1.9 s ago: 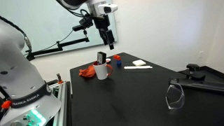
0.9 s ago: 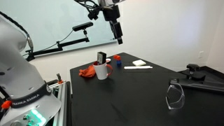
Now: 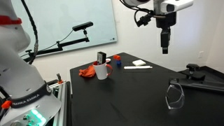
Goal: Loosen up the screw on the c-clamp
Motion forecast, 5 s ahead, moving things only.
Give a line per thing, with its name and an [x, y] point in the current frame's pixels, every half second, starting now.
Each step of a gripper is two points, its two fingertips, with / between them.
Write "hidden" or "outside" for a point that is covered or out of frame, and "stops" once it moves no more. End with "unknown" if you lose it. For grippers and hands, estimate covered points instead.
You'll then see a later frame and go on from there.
gripper: [166, 54]/[167, 46] [179, 57]/[183, 49] [179, 62]/[185, 53] [185, 63]/[182, 54] [191, 69]/[184, 59] [191, 70]/[184, 61] [189, 72]/[180, 63] [197, 73]/[185, 63] [199, 73]/[185, 64] [204, 74]/[188, 65] [207, 72]/[189, 63]

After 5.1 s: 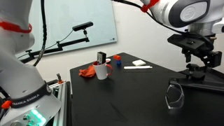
gripper: [206, 72]/[189, 63] [205, 71]/[188, 62] [203, 72]/[186, 63] [202, 72]/[186, 64] [198, 71]/[188, 66] [197, 71]/[187, 66] [198, 71]/[186, 67] [199, 70]/[186, 68] [204, 70]/[189, 69] [220, 60]/[191, 57] [201, 70]/[180, 63]

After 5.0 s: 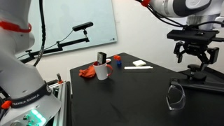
gripper: [201, 70]/[180, 63] [206, 71]/[188, 63] [200, 71]/[186, 63] [195, 71]/[189, 67] [195, 71]/[189, 67] [199, 72]/[190, 69] [202, 73]/[191, 70] [223, 62]/[209, 61] outside/[204, 55] [219, 60]/[194, 55] [211, 66]/[190, 59]

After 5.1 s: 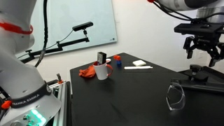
gripper: [211, 67]/[190, 59] [210, 71]/[190, 63] [207, 73]/[189, 65] [201, 73]/[191, 68] [202, 73]/[191, 69] [203, 73]/[191, 69] [204, 72]/[191, 70] [205, 72]/[191, 70] [205, 72]/[192, 71] [210, 68]/[193, 67] [221, 37]/[192, 38]

